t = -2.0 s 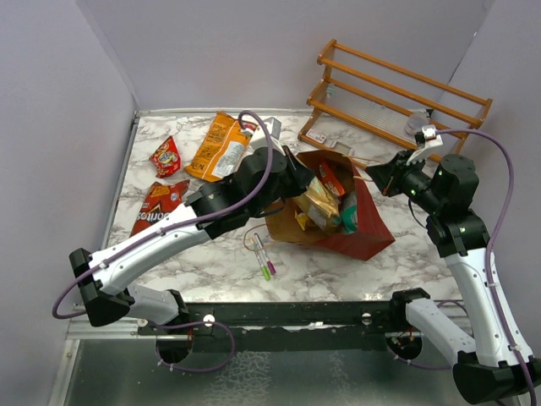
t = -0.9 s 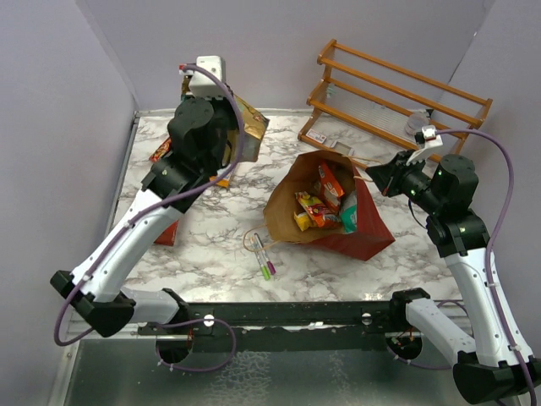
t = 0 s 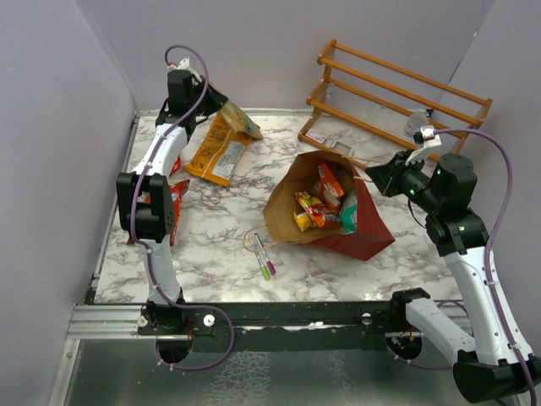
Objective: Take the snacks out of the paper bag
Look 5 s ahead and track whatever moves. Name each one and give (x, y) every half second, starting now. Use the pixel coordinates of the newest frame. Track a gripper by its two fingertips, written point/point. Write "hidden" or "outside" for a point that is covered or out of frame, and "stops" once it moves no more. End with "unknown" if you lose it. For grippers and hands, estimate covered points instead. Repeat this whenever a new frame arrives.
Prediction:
gold and teal chip bag: (232, 116) (231, 139) (230, 142) (230, 144) stops
orange Fox's candy bag: (319, 211) (319, 211) (318, 210) (318, 210) (317, 212) (317, 213) (318, 217) (318, 217) (319, 217) (314, 216) (306, 219)
orange Fox's candy bag: (330, 186) (330, 186) (329, 186) (328, 187) (325, 190) (324, 194) (325, 197) (325, 197) (326, 196) (323, 196) (321, 195)
small yellow snack packet: (307, 220) (307, 220) (307, 220) (307, 220) (306, 221) (306, 224) (307, 228) (307, 228) (308, 227) (309, 227) (316, 225)
teal Fox's candy bag: (349, 215) (349, 215) (350, 214) (351, 214) (348, 218) (348, 220) (349, 222) (349, 222) (351, 222) stops
robot's left gripper: (225, 97)/(225, 97) (204, 147)/(204, 147) (192, 145)/(202, 138) (205, 151)/(221, 145) (260, 197)/(276, 201) (296, 228)/(310, 234) (298, 210)/(317, 208) (292, 214)/(308, 207) (302, 206)/(307, 204) (305, 200)/(305, 200) (302, 204)/(302, 204)
robot's right gripper: (369, 167)/(369, 167) (368, 167)/(368, 167) (368, 169)/(368, 169) (364, 181)/(364, 181) (353, 186)/(353, 186) (342, 191)/(342, 191) (343, 189)/(343, 189) (344, 189)/(344, 189) (345, 190)/(345, 190) (348, 188)/(348, 188) (355, 180)/(355, 180)

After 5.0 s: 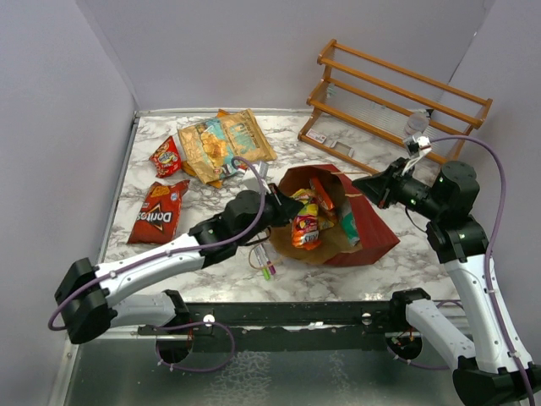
orange Fox's candy bag: (305, 219) (285, 202) (246, 194) (209, 189) (182, 162) (177, 168) (182, 181) (187, 185) (188, 189) stops
red Doritos bag: (158, 211) (158, 211) (158, 211) (158, 211) (158, 211) (160, 216) (159, 222) stops
robot's left gripper: (302, 203)/(302, 203) (277, 187)/(277, 187) (227, 171)/(227, 171) (210, 172)/(210, 172) (172, 144)/(172, 144) (164, 140)/(164, 140) (167, 171)/(173, 166) (161, 172)/(177, 161) (206, 181)/(221, 175) (261, 197)/(273, 196) (309, 216)/(330, 215)

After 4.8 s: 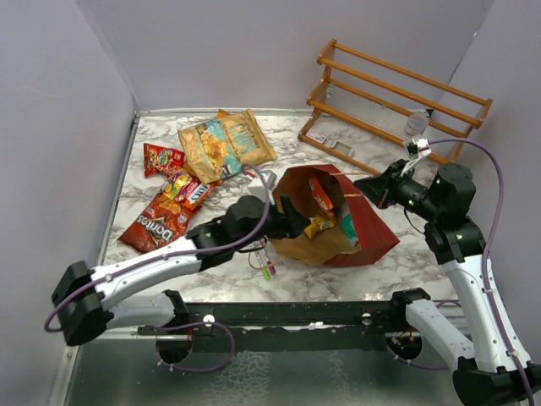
orange Fox's candy bag: (321, 196) hidden hidden hidden (311, 205) (298, 201) (255, 180) (194, 155) (162, 152) (167, 160) (172, 173)
robot's left gripper: (292, 218)/(308, 218) (311, 214)/(335, 210) (316, 204)/(336, 199) (318, 203)/(318, 203) (311, 206)/(311, 206) (297, 211)/(297, 211) (261, 190)/(261, 190) (193, 168)/(193, 168) (165, 153)/(165, 153) (169, 156)/(169, 156) (162, 175)/(174, 162)

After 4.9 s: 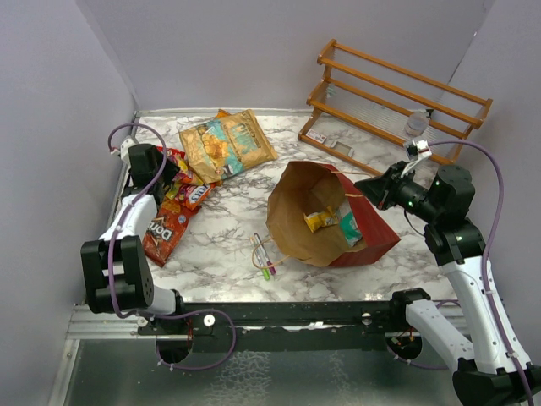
red paper bag: (330, 217) (327, 225) (325, 233) stops
small yellow snack packet: (321, 220) (319, 226) (318, 230) (318, 230) (319, 228) (320, 226) hidden hidden (316, 239) (290, 226) (272, 198)
robot's left gripper: (164, 173)/(173, 163) (182, 172)/(198, 161) (248, 208)/(263, 209) (290, 252)/(305, 267) (299, 234)/(318, 255) (300, 217)/(321, 235) (309, 217)/(325, 234) (311, 226)/(319, 235) (310, 241)/(314, 247) (274, 229)/(280, 235) (251, 204)/(259, 210)
robot's right gripper: (357, 181)/(357, 181) (345, 194)/(345, 194) (335, 221)/(335, 221) (336, 216)/(336, 216) (339, 213)/(339, 213) (340, 209)/(340, 209) stops

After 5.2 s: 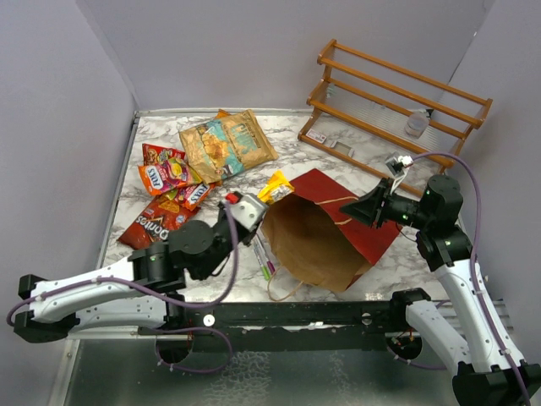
red paper bag: (326, 231) (326, 231) (326, 231) (326, 230) (325, 231) (327, 240) (331, 241) (334, 239) (333, 233) stops
small yellow snack packet: (276, 188) (241, 111) hidden hidden (194, 164) stops
teal Fox's candy bag: hidden hidden hidden hidden hidden (330, 235) (326, 254) (327, 253) (326, 246) stops
robot's left gripper: (259, 198)/(266, 203) (243, 129)/(249, 131) (170, 137)/(176, 136) (169, 154)/(174, 153) (179, 162)/(194, 159) (178, 149)/(203, 143) (213, 189)/(235, 190) (241, 230)/(255, 234) (289, 244)/(304, 264) (299, 261)/(318, 284) (298, 244)/(322, 263)
robot's right gripper: (341, 206)/(341, 206) (342, 207)/(342, 207) (342, 207)/(342, 207) (341, 210)/(341, 210) (341, 212)/(341, 212) (335, 238)/(335, 238) (334, 223)/(334, 223) (334, 209)/(334, 209) (334, 203)/(334, 203) stops

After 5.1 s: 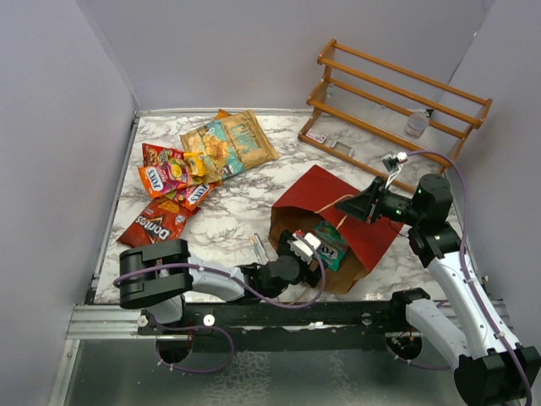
red paper bag: (333, 231) (335, 230) (335, 229) (337, 227) (342, 223) (343, 221) (345, 219) stops
teal Fox's candy bag: (326, 244) (326, 244) (331, 247) (327, 246) (311, 246) (284, 230) (249, 205) (234, 184) (198, 164) (194, 161) (189, 156)
robot's left gripper: (301, 243)/(324, 262) (304, 224)/(328, 240) (317, 229)/(331, 239) (323, 242)/(323, 242) (311, 247)/(311, 247) (286, 249)/(286, 249) (241, 214)/(241, 214) (233, 186)/(233, 186) (203, 166)/(203, 166) (181, 136)/(181, 136) (177, 152)/(181, 151)

